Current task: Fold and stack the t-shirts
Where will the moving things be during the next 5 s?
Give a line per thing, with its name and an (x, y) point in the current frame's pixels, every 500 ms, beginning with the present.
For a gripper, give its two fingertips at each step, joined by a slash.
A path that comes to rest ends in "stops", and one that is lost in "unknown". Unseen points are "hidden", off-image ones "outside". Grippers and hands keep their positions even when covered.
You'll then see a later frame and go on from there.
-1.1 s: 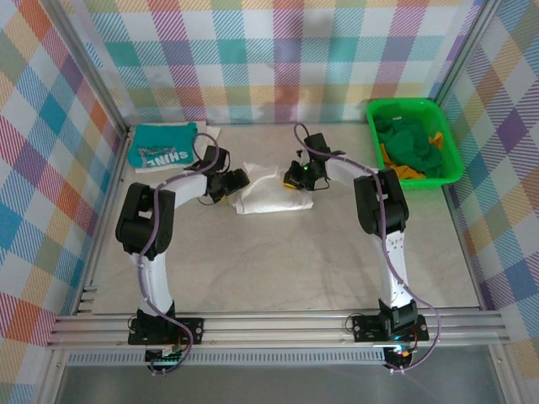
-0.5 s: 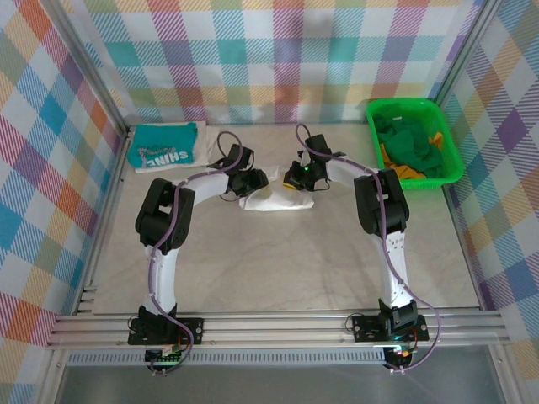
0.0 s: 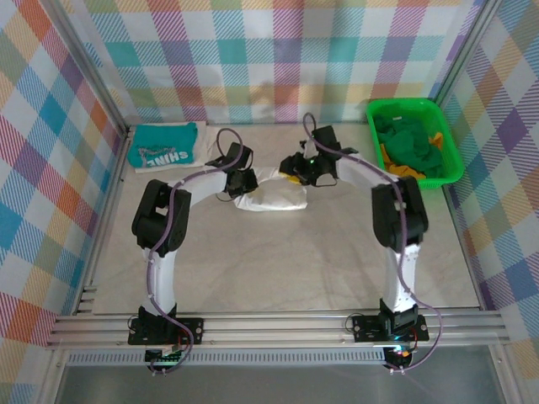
white t-shirt: (271, 190) (241, 158) (207, 127) (187, 115) (178, 122) (174, 131) stops
robot's left gripper: (248, 187)/(250, 186) (228, 137)/(230, 137) (195, 115)/(196, 115) (182, 100)/(183, 100) (158, 117)/(160, 117) (127, 134)/(146, 126) (148, 91)/(148, 91) (163, 131)/(164, 131) (137, 110)/(154, 95) (168, 200)/(199, 194) (163, 204)/(193, 199)
robot's right gripper: (279, 172)/(287, 177) (291, 169)/(302, 175) (289, 183)/(302, 190) (290, 186)/(303, 194) (290, 189)/(303, 197) (283, 188)/(297, 195) (281, 182)/(296, 188) (288, 180)/(305, 183) (323, 174)/(351, 174) (353, 196)/(385, 197) (367, 200)/(397, 204)

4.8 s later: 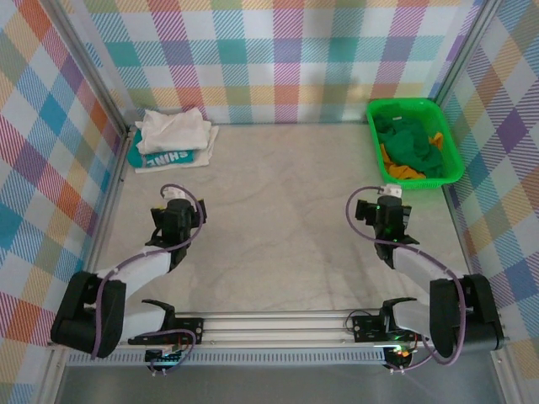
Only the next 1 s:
robot's right gripper: (366, 201)/(396, 205) (358, 196)/(387, 197) (356, 192)/(384, 192)

